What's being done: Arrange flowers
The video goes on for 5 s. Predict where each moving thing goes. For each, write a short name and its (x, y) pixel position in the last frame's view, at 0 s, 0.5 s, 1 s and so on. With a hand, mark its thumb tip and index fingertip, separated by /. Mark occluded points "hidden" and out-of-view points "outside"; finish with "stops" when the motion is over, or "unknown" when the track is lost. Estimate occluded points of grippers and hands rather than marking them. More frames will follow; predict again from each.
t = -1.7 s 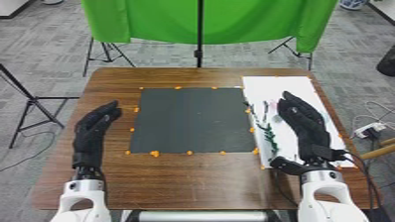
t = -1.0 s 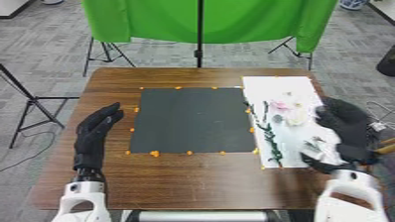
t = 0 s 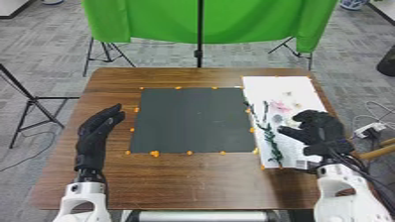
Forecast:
green leafy sprig: (272, 144) (272, 144) (270, 141) (267, 135) (250, 130) (196, 122) (164, 120) (162, 138) stops
left hand: (124, 114)/(120, 105) (124, 114)/(120, 105) (123, 115)/(119, 105) (121, 116)/(117, 106) (112, 117)/(108, 107) (102, 117)/(97, 108) (109, 117)/(104, 107) (112, 115)/(107, 105) (114, 115)/(109, 106) stops
right hand: (278, 129)/(293, 118) (268, 139)/(283, 131) (264, 141)/(277, 134) (263, 137)/(273, 130) (250, 131)/(256, 125) (196, 121)/(200, 113) (158, 117)/(163, 108) (155, 126)/(163, 117) (156, 128)/(164, 121) (154, 132)/(163, 124) (186, 107)/(196, 96)

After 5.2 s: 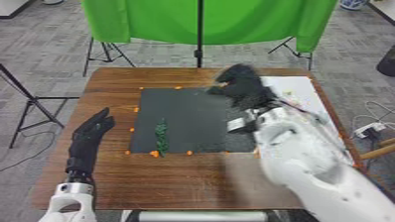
thin branched sprig with yellow-green tufts: hidden (325, 150) (314, 140) (304, 129) (257, 113) (193, 130) (183, 129) (183, 134) (184, 137) stops
left hand: (113, 118)/(108, 109) (113, 120)/(108, 110) (114, 120)/(109, 111) (114, 121)/(110, 112) (117, 122)/(113, 113) (121, 123)/(117, 114) (127, 124)/(122, 115) (128, 124)/(125, 115) stops
right hand: (207, 91)/(217, 79) (315, 118)/(333, 109) (309, 122)/(322, 114) (302, 126)/(311, 120) (264, 118)/(270, 113) (199, 131)/(203, 125) (183, 131)/(188, 124) (182, 130)/(189, 123) (186, 132)/(196, 124) (185, 139)/(196, 131) (202, 129)/(215, 120)

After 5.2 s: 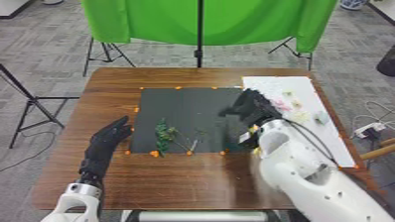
dark green forked sprig: hidden (257, 115) (256, 115) (252, 113) (239, 119) (224, 131) (225, 132) stops
right hand: (219, 114)/(234, 105) (252, 109)/(269, 101) (253, 114)/(263, 106) (253, 113)/(256, 107) (239, 119)/(243, 113) (220, 129)/(224, 124) (212, 132)/(219, 126) (204, 135)/(214, 128) (207, 133)/(218, 125) (226, 122)/(236, 115) (249, 115)/(258, 108)

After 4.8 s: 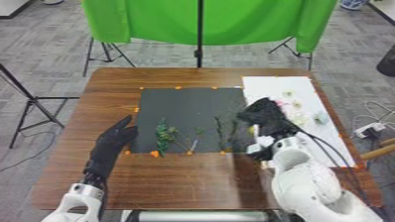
small grey-blue flower: hidden (278, 118) (278, 118) (227, 104) (168, 113) (151, 131) (152, 139) stops
large cream flower: (296, 119) hidden hidden (296, 119) (296, 119) (296, 119) (296, 119) (296, 119) (296, 120) (288, 108) (247, 91)
left hand: (136, 128)/(131, 116) (138, 128)/(132, 116) (138, 128)/(133, 117) (101, 120)/(93, 110) (89, 117)/(79, 108) (96, 118)/(86, 109) (102, 119)/(92, 110) (104, 120)/(94, 111) (106, 122)/(97, 113) stops
right hand: (237, 115)/(246, 109) (266, 115)/(276, 107) (273, 124)/(279, 116) (227, 108)/(230, 100) (170, 114)/(171, 105) (150, 127)/(150, 118) (163, 128)/(166, 117) (245, 111)/(254, 102) (293, 110)/(304, 101) (285, 110)/(293, 100) (246, 90)/(252, 80)

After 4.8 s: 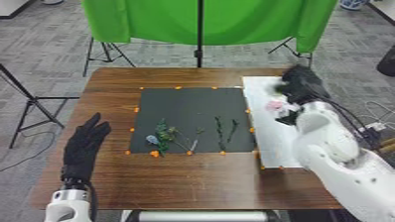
large cream flower: (276, 89) (203, 94) (160, 102) (165, 109) (168, 109) stops
right hand: (275, 89)/(283, 79) (203, 93)/(206, 83) (160, 100)/(162, 90) (161, 103)/(166, 91) (207, 68)/(217, 50) (296, 89)/(313, 75) (289, 93)/(301, 82) (260, 87)/(264, 79) (243, 84)/(243, 76) (243, 84)/(246, 70) (251, 90)/(256, 80)

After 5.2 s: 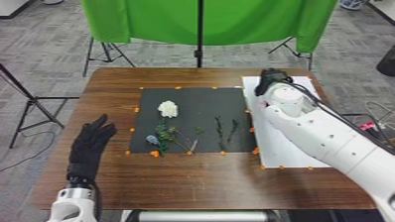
pale blue flower with green centre: hidden hidden (215, 83) (182, 105) (163, 122) (167, 128) (171, 132) stops
right hand: (257, 93)/(260, 83) (259, 93)/(261, 84) (234, 88)/(235, 79) (185, 105)/(182, 96) (166, 122)/(161, 112) (169, 127)/(165, 117) (181, 123)/(179, 112) (226, 82)/(229, 70) (260, 70)/(267, 58) (268, 94)/(276, 85) (264, 103)/(270, 96)

